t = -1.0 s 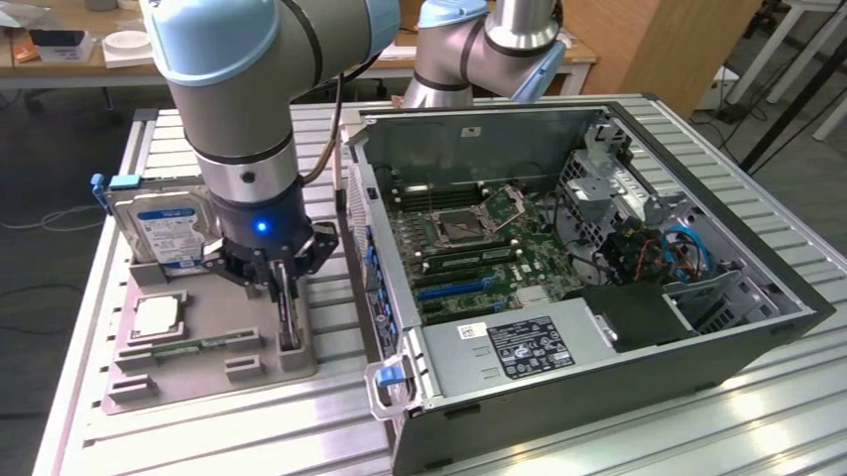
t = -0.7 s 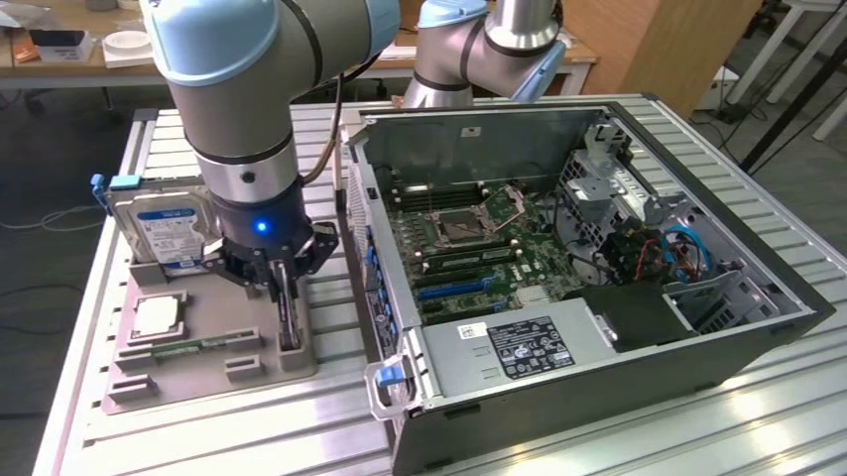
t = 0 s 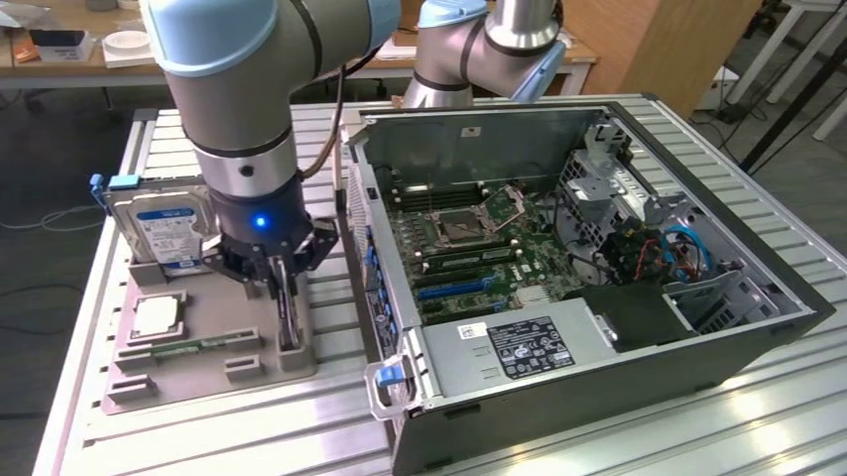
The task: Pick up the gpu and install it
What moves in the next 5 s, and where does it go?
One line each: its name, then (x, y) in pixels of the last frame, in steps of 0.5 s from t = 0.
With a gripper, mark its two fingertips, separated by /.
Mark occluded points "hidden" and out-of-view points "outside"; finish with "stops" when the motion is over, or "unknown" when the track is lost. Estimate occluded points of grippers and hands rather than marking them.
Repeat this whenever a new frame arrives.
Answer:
graphics card: (285, 295) (283, 284) (281, 272) (278, 257) (275, 241) (272, 222) (269, 202) (265, 183) (262, 168) (264, 163) (273, 163)
gripper: (291, 290)/(276, 293) (289, 281)/(274, 284) (287, 269)/(272, 272) (284, 256)/(268, 259) (282, 242)/(265, 245) (279, 227)/(261, 229) (276, 210)/(258, 213) (273, 192)/(254, 195) (269, 173)/(249, 175) (268, 169)/(248, 171) (276, 168)/(257, 170)

